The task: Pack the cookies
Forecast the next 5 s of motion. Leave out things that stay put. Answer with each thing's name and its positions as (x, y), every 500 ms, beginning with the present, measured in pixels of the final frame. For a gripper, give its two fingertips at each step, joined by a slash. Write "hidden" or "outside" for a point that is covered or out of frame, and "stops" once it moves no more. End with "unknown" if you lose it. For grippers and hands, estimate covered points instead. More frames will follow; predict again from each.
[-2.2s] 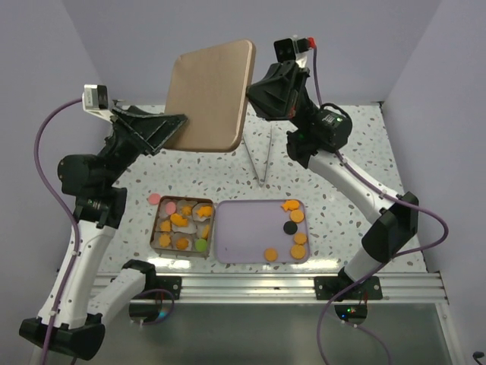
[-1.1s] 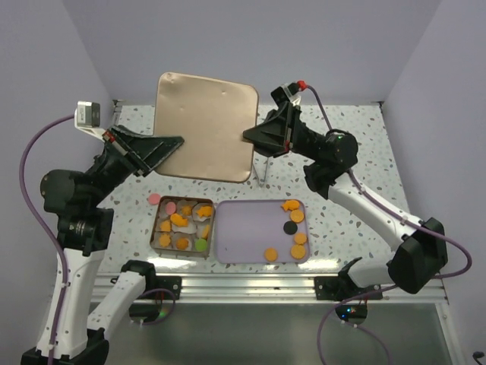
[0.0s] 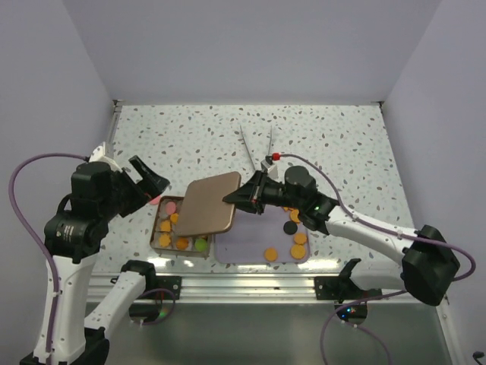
gold square tin lid: (208, 205) (220, 217) (259, 199) (273, 194) (268, 197) (254, 205) (241, 211) (248, 215) (247, 218) stops
square tin of cookies: (182, 226) (182, 226) (183, 226) (193, 225) (220, 221) (240, 217) stops
lavender tray with cookies: (261, 231) (261, 231) (261, 231) (270, 231) (295, 229) (314, 228) stops
robot's left gripper: (143, 196)/(167, 181) (139, 219)/(165, 204) (148, 231)/(172, 217) (161, 231)/(183, 216) (195, 218)/(217, 206) (201, 207)/(222, 192) (184, 217)/(205, 203) (183, 229)/(204, 214) stops
robot's right gripper: (223, 200)/(224, 202) (229, 210)/(231, 211) (270, 199)/(272, 199) (282, 197)/(284, 197) (281, 197)/(283, 197) (260, 201)/(261, 202) (255, 210)/(255, 212) (263, 216)/(263, 217) (266, 222)/(273, 230) (273, 222)/(276, 225) (271, 219)/(273, 221)

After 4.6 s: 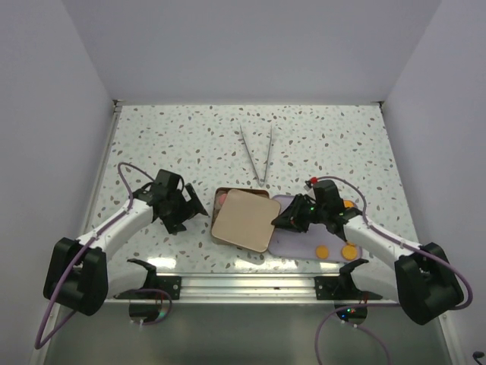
gold square tin lid: (245, 221) (243, 217) (239, 214) (238, 212) stops
robot's left gripper: (185, 228)/(206, 214) (186, 229)/(206, 215) (187, 228)/(207, 215) (186, 230)/(207, 217) (180, 215)/(202, 202) (198, 195)/(202, 193) (213, 194)/(216, 193) (212, 181)/(214, 180) (202, 183)/(206, 182) (164, 150)/(185, 143) (130, 172)/(157, 160)
robot's right gripper: (273, 223)/(275, 225) (270, 218)/(272, 220) (266, 212)/(268, 214) (264, 210)/(267, 213) (262, 207)/(266, 211) (261, 207)/(265, 210) (259, 204)/(264, 208) (257, 200)/(267, 208) (261, 190)/(273, 198) (271, 176)/(287, 183) (282, 178)/(302, 178)

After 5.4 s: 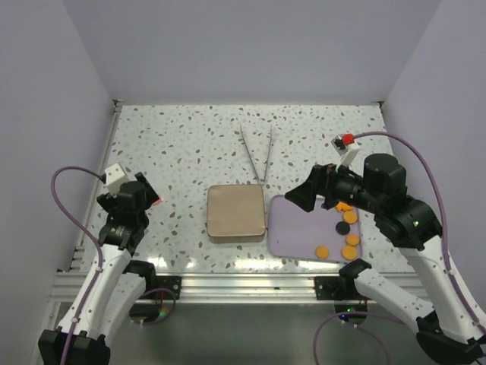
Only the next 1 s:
robot's left gripper: (120, 203)/(144, 188) (123, 205)/(148, 194) (137, 173)/(162, 168)

